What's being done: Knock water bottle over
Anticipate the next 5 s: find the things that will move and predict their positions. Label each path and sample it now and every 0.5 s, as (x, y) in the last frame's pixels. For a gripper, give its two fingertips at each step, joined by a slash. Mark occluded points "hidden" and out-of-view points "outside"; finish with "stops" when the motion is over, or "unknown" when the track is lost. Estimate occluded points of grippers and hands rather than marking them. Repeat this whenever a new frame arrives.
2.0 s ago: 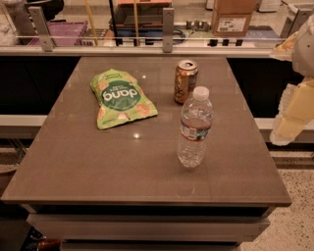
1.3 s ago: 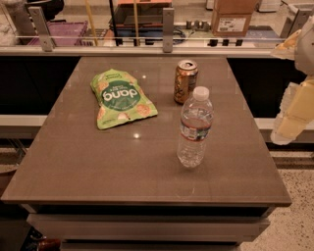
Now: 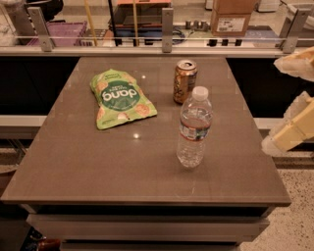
clear plastic water bottle: (195, 128) (195, 128) (195, 128) (195, 128) (195, 128) (195, 128) (195, 128) (195, 128) (195, 125) (194, 123) (191, 123)
robot gripper with yellow fingers: (265, 148)/(276, 63) (243, 150)/(268, 70) (228, 152)/(258, 78) (220, 154)/(243, 82) (212, 157)/(229, 86) (204, 155)/(221, 85) (196, 149)/(212, 82) (187, 140)/(203, 84) (183, 130)/(196, 90) (181, 123)/(193, 94) (179, 122)/(190, 94)

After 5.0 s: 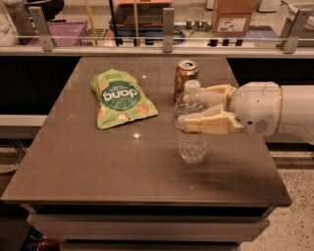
clear plastic water bottle: (191, 123) (193, 121) (199, 119) (208, 117) (214, 118) (215, 119) (213, 122) (211, 128) (209, 134) (203, 140) (200, 144)
robot gripper with yellow fingers: (179, 122)/(190, 94) (180, 120)/(191, 93) (185, 118)/(195, 91) (192, 115)/(201, 90) (196, 116)/(203, 91) (192, 117)/(199, 93) (188, 120)/(195, 96) (184, 127)/(192, 103) (181, 133)/(188, 109) (176, 140)/(183, 116) (170, 146)/(177, 122)

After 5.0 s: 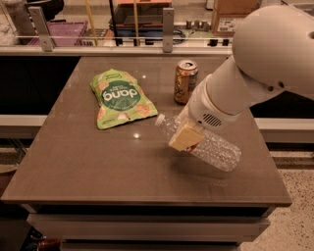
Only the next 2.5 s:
clear plastic water bottle: (200, 144) (194, 148) (189, 151) stops
robot gripper with yellow fingers: (170, 146)/(177, 122) (164, 153)/(171, 129) (160, 158)/(167, 135) stops

